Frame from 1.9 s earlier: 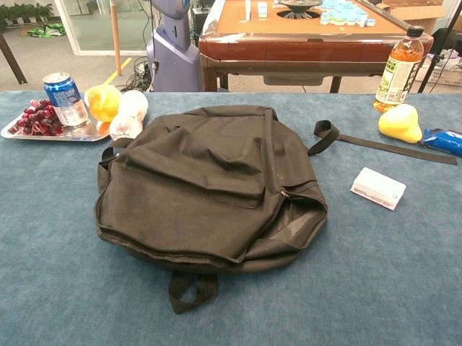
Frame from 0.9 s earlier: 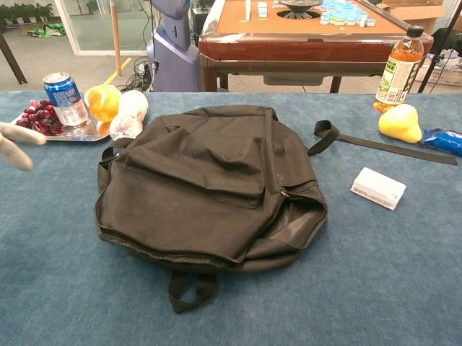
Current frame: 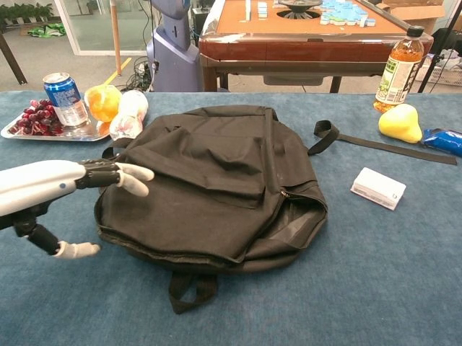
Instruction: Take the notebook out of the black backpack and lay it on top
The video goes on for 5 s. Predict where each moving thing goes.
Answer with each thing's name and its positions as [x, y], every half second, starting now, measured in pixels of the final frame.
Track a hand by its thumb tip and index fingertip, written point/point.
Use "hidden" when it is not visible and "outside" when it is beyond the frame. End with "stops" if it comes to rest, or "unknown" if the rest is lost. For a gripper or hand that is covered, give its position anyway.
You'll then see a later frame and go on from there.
black backpack: [211, 190] [212, 190] [213, 190] [211, 180] [209, 161] [208, 154] [207, 152] [206, 149] [205, 148] stops
brown spiral notebook: hidden hidden [223, 180] [223, 180] [223, 180] [223, 180] [223, 180] [223, 180] [223, 179] [220, 177] [214, 170]
left robot hand: [99, 249]/[147, 194] [139, 218]/[169, 177] [160, 183]/[168, 173] [178, 114]/[179, 99] [180, 73]/[182, 61] [177, 64]/[178, 53] [172, 62]/[174, 50] [167, 59]/[169, 48] [163, 59]/[165, 48] [159, 60]/[161, 48] [155, 58]/[157, 47]
right robot hand: outside outside outside outside [438, 244]/[400, 177] [334, 251]/[294, 206] [292, 229]/[260, 191] [268, 224]/[238, 188] [260, 223]/[232, 189] [252, 218]/[227, 187] [240, 209]/[219, 183]

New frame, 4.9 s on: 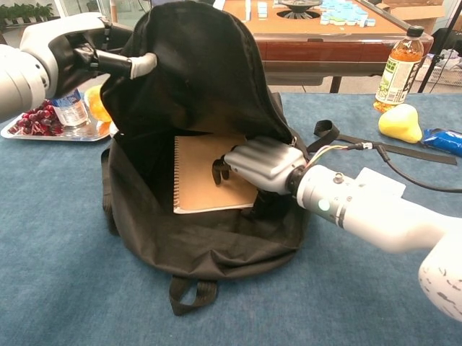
black backpack: [202, 147] [201, 146] [201, 144] [201, 143] [200, 145] [198, 149] [197, 155] [196, 161] [196, 162] [196, 162] [201, 176]
brown spiral notebook: [215, 172] [209, 166] [207, 162] [207, 165] [223, 161] [247, 129] [279, 61] [352, 30] [372, 47] [339, 101] [320, 141]
left robot hand: [156, 59]/[158, 48] [151, 56]/[154, 45] [150, 54]/[152, 43] [146, 52]/[149, 42] [141, 54]/[144, 44] [136, 59]/[139, 49] [130, 70]/[133, 59] [130, 80]/[133, 69] [131, 82]/[134, 71] [130, 82]/[133, 71] [119, 97]/[130, 66]
right robot hand: [242, 213]/[218, 183] [230, 193]/[222, 181] [226, 179]/[224, 173] [227, 171]/[223, 164] [249, 139]/[247, 130] [296, 75]/[297, 63] [350, 12]/[351, 9] [420, 0]/[419, 0] [423, 0]/[420, 0] [362, 69]/[359, 62] [388, 86]/[391, 40]

